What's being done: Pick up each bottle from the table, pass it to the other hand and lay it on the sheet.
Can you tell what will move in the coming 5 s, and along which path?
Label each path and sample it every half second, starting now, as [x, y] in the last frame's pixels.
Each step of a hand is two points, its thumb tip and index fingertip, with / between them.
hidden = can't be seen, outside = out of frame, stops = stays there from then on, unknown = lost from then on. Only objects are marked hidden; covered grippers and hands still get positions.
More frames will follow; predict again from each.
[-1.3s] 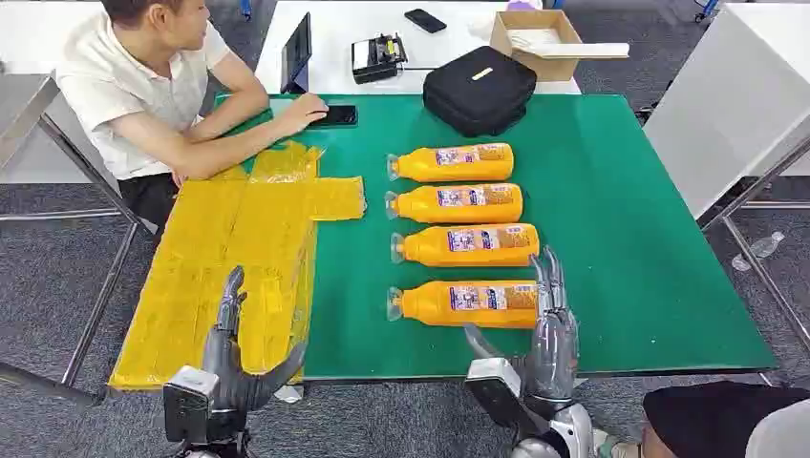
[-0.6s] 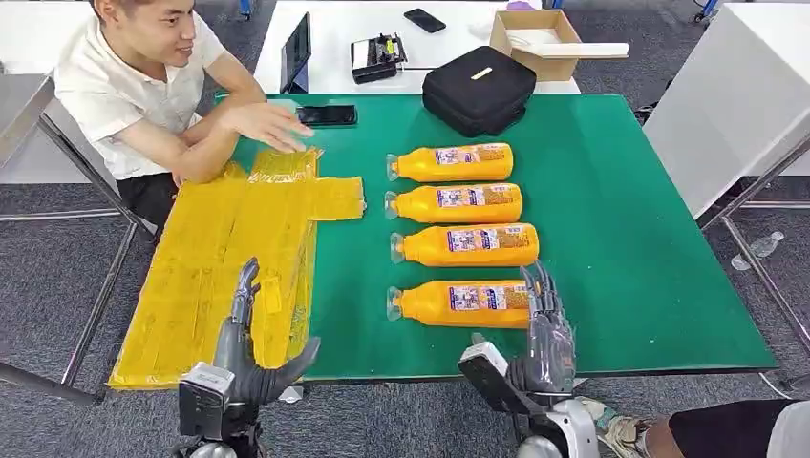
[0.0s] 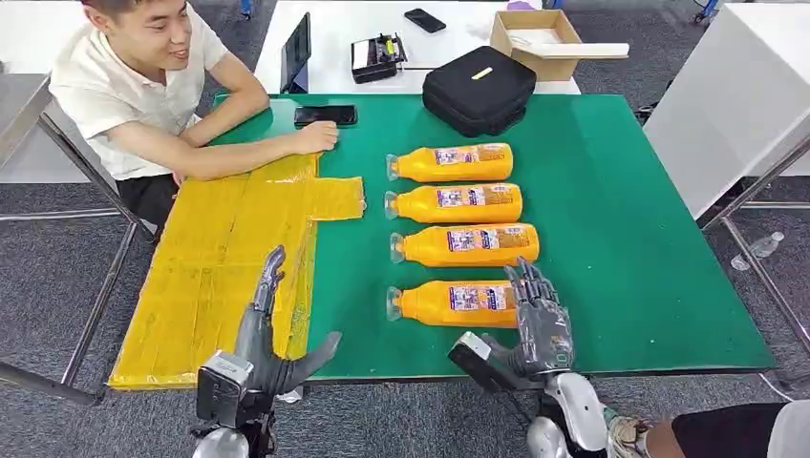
orange detergent bottle: [471, 304] [470, 303] [469, 302] [470, 297] [476, 287] [473, 292] [448, 288] [398, 272] [357, 268] [330, 280] [308, 290]
left robot hand: [338, 333]/[281, 248] [342, 335]/[287, 248] [346, 337]/[294, 249] [350, 338]/[299, 248] [351, 337]/[299, 245] [348, 334]/[299, 248] [341, 332]/[297, 252] [326, 330]/[289, 258] [315, 325]/[280, 261] [321, 329]/[282, 270] [322, 326]/[289, 262]
right robot hand: [481, 337]/[508, 266] [482, 333]/[507, 265] [483, 330]/[506, 265] [485, 324]/[506, 265] [492, 312]/[511, 269] [496, 321]/[510, 278] [478, 325]/[489, 277] [430, 315]/[443, 258] [393, 312]/[406, 251] [373, 324]/[380, 262] [354, 332]/[359, 269]

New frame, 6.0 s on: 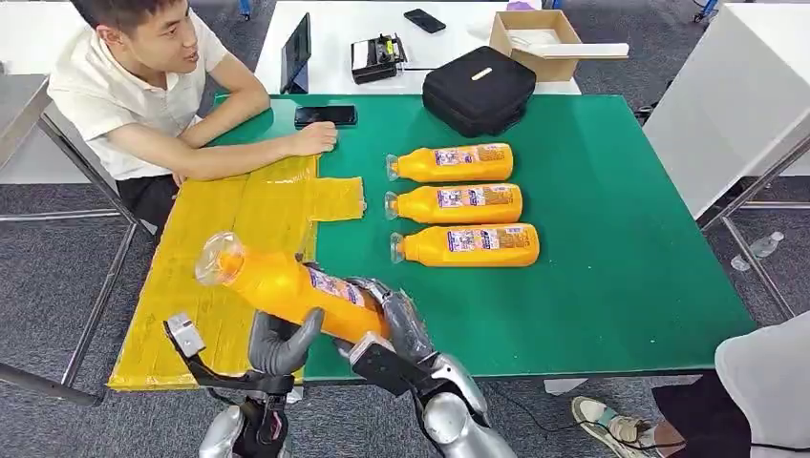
orange detergent bottle: [297, 292] [295, 287] [296, 277] [303, 281] [306, 292] [295, 293] [279, 288] [280, 283] stops
left robot hand: [318, 310]/[301, 256] [324, 307]/[306, 262] [317, 306]/[295, 247] [315, 314]/[303, 248] [316, 322]/[320, 261] [313, 319]/[316, 264] [306, 307]/[306, 259] [301, 296]/[308, 249] [306, 302]/[310, 251] [317, 287]/[324, 221] [348, 276]/[306, 191]
right robot hand: [337, 342]/[346, 280] [355, 333]/[377, 255] [394, 301]/[431, 224] [423, 272]/[475, 198] [435, 259]/[498, 182] [435, 257]/[500, 180] [433, 254]/[498, 178] [427, 254]/[488, 178] [423, 259]/[481, 183] [425, 263]/[483, 188] [433, 269]/[497, 196]
human hand with white controller: outside outside outside outside [757, 157]/[732, 157] [728, 166]/[702, 168] [712, 176]/[685, 180] [713, 176]/[687, 183] [787, 89]/[768, 92] outside outside

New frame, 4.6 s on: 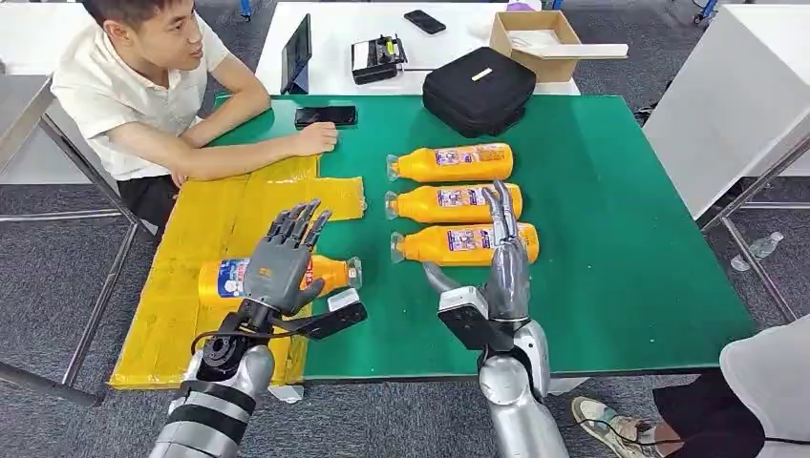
orange detergent bottle: [276, 278] [276, 278] [275, 278] [274, 278] [272, 276] [263, 250] [251, 194] [253, 181] [258, 169] [263, 158] [263, 157]
orange detergent bottle: [468, 245] [470, 248] [475, 262] [476, 285] [473, 291] [473, 291] [473, 291] [473, 291] [473, 290] [473, 289] [472, 280]
left robot hand: [320, 281]/[329, 211] [341, 281]/[295, 199] [318, 301]/[259, 225] [310, 323]/[245, 240] [311, 328]/[243, 244] [313, 330]/[248, 246] [316, 333]/[255, 249] [323, 334]/[267, 252] [343, 338]/[294, 254] [363, 342]/[322, 257] [370, 344]/[331, 257]
right robot hand: [425, 264]/[485, 189] [441, 272]/[504, 208] [465, 281]/[526, 238] [478, 293]/[544, 228] [480, 308]/[521, 239] [492, 320]/[517, 251] [503, 327]/[522, 258] [510, 324]/[525, 257] [500, 320]/[518, 255] [490, 317]/[511, 252] [489, 310]/[508, 248]
human hand on the right: [329, 125]/[338, 135] [355, 152]/[365, 163] [410, 251]/[425, 267] [408, 271]/[421, 288] [360, 248]/[373, 270] [285, 223]/[291, 257] [271, 170]/[276, 198] [264, 150]/[266, 178] [237, 113]/[233, 124] [210, 77]/[201, 70] [208, 61]/[199, 53]

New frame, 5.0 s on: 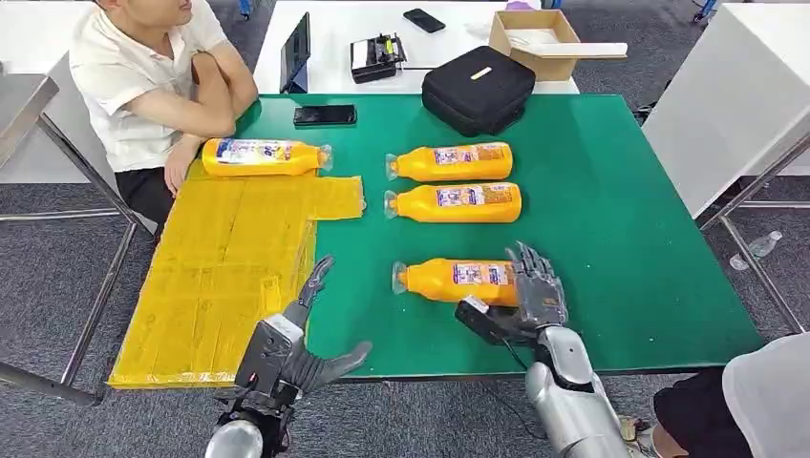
orange detergent bottle: [472, 281] [475, 272] [482, 263] [411, 249] [359, 262] [328, 292] [310, 290] [307, 284] [303, 277] [292, 278] [278, 294]
left robot hand: [370, 344]/[330, 257] [373, 345]/[335, 259] [368, 339]/[325, 256] [318, 319]/[277, 261] [338, 325]/[297, 263] [340, 321]/[299, 262] [337, 303]/[306, 251] [332, 296]/[310, 253] [324, 297]/[308, 244] [313, 303]/[307, 244] [304, 318]/[305, 261]
right robot hand: [489, 310]/[508, 248] [494, 304]/[511, 256] [502, 310]/[518, 261] [442, 297]/[458, 243] [395, 309]/[408, 251] [373, 333]/[378, 275] [356, 333]/[361, 273] [349, 334]/[361, 275] [362, 338]/[389, 271] [392, 317]/[435, 247] [424, 279]/[478, 214]

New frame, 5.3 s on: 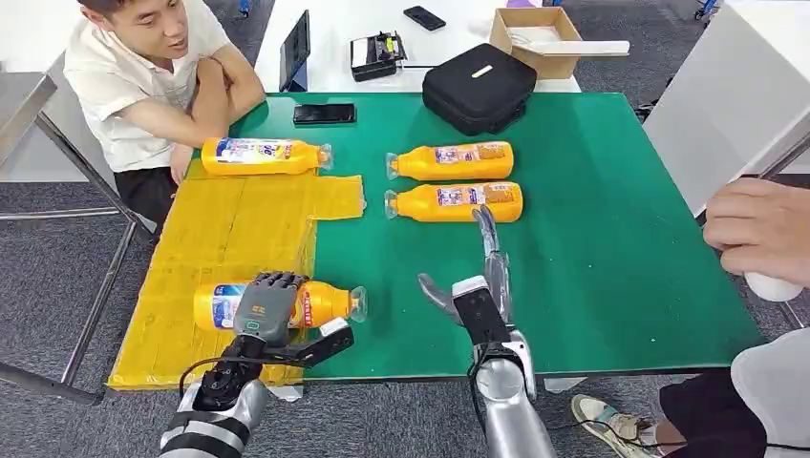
orange detergent bottle: [277, 305] [278, 292] [286, 273] [285, 277] [283, 281] [282, 283] [282, 283] [282, 283] [282, 283] [277, 275] [263, 236]
orange detergent bottle: [457, 202] [457, 202] [457, 202] [457, 202] [457, 202] [457, 202] [457, 202] [462, 242] [469, 286] stops
left robot hand: [301, 329]/[305, 276] [304, 318]/[309, 256] [308, 307]/[313, 254] [322, 312]/[331, 253] [336, 316]/[350, 252] [354, 318]/[370, 247] [361, 324]/[347, 242] [355, 333]/[318, 246] [351, 335]/[311, 247] [359, 337]/[323, 247] [376, 341]/[347, 249]
right robot hand: [421, 276]/[476, 210] [419, 276]/[472, 210] [418, 278]/[470, 214] [421, 283]/[474, 219] [425, 288]/[478, 225] [432, 293]/[487, 229] [458, 300]/[520, 237] [486, 309]/[542, 244] [503, 316]/[544, 248] [502, 313]/[531, 245] [496, 293]/[525, 230]
human hand on the right: [213, 66]/[202, 59] [215, 67]/[205, 61] [219, 72]/[209, 66] [218, 70]/[207, 64] [216, 69]/[206, 62] [215, 67]/[211, 67] [306, 130]/[317, 148] [383, 218]/[396, 237] [401, 258]/[415, 276] [365, 248]/[370, 268] [291, 189]/[290, 209]
human hand with white controller: [745, 190]/[719, 195] [742, 209]/[715, 214] [752, 186]/[726, 192] outside outside outside outside outside outside outside outside

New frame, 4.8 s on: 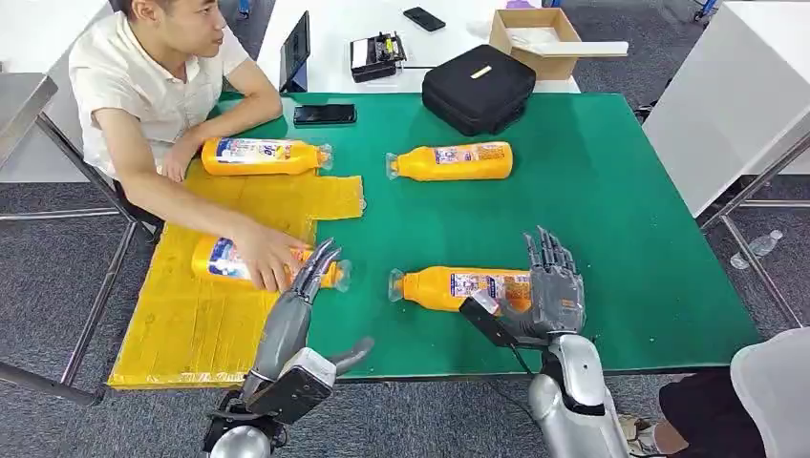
orange detergent bottle: [268, 263] [256, 195] stops
orange detergent bottle: [471, 288] [471, 288] [471, 290] [472, 291] [473, 291] [476, 290] [481, 292] [489, 283] [497, 275] [504, 267] [504, 262]
left robot hand: [371, 340]/[339, 248] [385, 343]/[358, 251] [387, 343]/[363, 252] [389, 342]/[367, 252] [390, 341]/[367, 251] [389, 341]/[365, 249] [390, 342]/[365, 249] [390, 343]/[366, 250] [390, 343]/[367, 250] [389, 343]/[363, 249] [383, 338]/[344, 242]
right robot hand: [499, 300]/[527, 234] [492, 283]/[524, 224] [488, 286]/[518, 227] [470, 312]/[491, 251] [462, 321]/[481, 260] [472, 320]/[495, 265] [482, 315]/[508, 260] [492, 308]/[517, 259] [503, 301]/[526, 257] [513, 299]/[533, 256] [520, 309]/[534, 258]
human hand on the right: [309, 247]/[301, 271] [263, 101]/[273, 115] [227, 82]/[223, 80] [226, 80]/[220, 73] [228, 81]/[222, 73] [229, 80]/[224, 73] stops

